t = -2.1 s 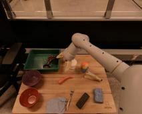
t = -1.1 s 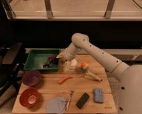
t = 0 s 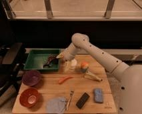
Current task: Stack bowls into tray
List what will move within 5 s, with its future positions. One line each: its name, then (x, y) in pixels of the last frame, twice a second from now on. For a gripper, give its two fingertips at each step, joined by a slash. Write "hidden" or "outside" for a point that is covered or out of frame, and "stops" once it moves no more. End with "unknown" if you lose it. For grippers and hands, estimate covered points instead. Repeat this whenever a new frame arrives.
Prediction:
purple bowl: (32, 78) (32, 78) (32, 78) (32, 78) (32, 78) (32, 78) (32, 78) (32, 78) (30, 75) (28, 71) (20, 73)
robot's right gripper: (65, 71)/(58, 58) (65, 70)/(57, 58) (55, 69)/(46, 58) (49, 68)/(37, 58) (47, 70)/(34, 62) (43, 77)/(29, 70) (42, 82)/(30, 75) (40, 83)/(32, 77) (37, 80)/(36, 79) (36, 75)/(35, 74) (30, 76)/(29, 75)

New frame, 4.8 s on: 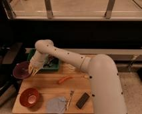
purple bowl: (23, 70) (17, 77) (14, 81) (16, 83) (21, 91) (23, 95) (27, 96) stops
robot's right gripper: (32, 74)/(31, 74) (27, 80)/(26, 80) (25, 85)/(24, 85) (27, 88)/(26, 87) (33, 97)/(31, 95) (38, 104)/(27, 96) (39, 102)/(27, 93) (41, 100)/(28, 91) (43, 99)/(30, 90) (43, 100)/(31, 92) (42, 102)/(31, 94)

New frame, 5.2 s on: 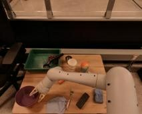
purple bowl: (27, 96) (26, 90) (23, 83) (28, 68) (31, 63) (35, 58) (39, 54) (41, 51) (37, 49) (35, 48) (33, 48)
red bowl: (28, 98) (27, 92) (24, 85) (29, 70) (31, 65) (36, 60) (39, 56) (41, 53) (38, 51) (35, 50) (34, 50)
robot's right gripper: (39, 101)/(30, 95) (32, 97)/(31, 96) (31, 91)/(30, 91) (36, 76)/(36, 75) (39, 71)/(38, 70) (43, 65)/(42, 65) (48, 57)/(47, 57) (48, 57)/(47, 56) (45, 55)/(44, 54) (43, 55)/(38, 52) (43, 55)/(38, 51)

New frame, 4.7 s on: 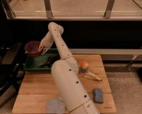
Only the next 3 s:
red bowl: (34, 50) (34, 50) (37, 53) (40, 56) (41, 57) stops

